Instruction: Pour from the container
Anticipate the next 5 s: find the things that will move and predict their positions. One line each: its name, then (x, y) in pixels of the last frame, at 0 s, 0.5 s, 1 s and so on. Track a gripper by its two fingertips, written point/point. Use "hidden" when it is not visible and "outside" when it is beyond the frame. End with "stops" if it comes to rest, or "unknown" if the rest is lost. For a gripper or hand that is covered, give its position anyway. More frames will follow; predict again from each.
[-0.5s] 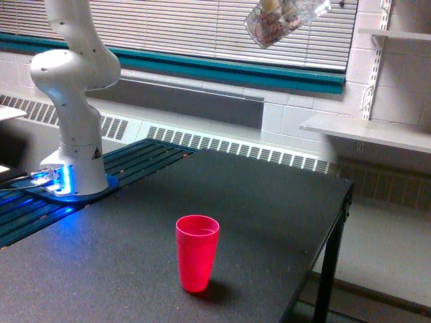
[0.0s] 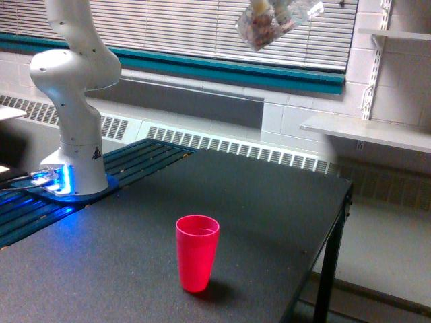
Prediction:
clear plastic cup: (277, 20) (238, 63) (198, 106) (180, 135) (167, 161) (160, 181) (160, 186) (162, 186) (161, 184) (159, 183) (157, 184)
red and white wrapped candies: (260, 30) (220, 73) (179, 117) (162, 144) (150, 168) (143, 186) (143, 191) (147, 190) stops
gripper: (272, 22)/(275, 23) (239, 67)/(242, 67) (194, 114)/(197, 115) (162, 142)/(165, 142) (155, 167)/(158, 167) (154, 184)/(157, 184) (153, 190)/(156, 190) (156, 190)/(159, 190) (155, 187)/(158, 187) (152, 184)/(155, 185) (151, 188)/(153, 188)

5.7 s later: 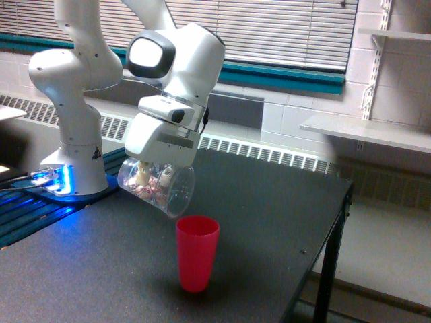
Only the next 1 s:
red and white wrapped candies: (147, 189) (157, 196) (176, 207)

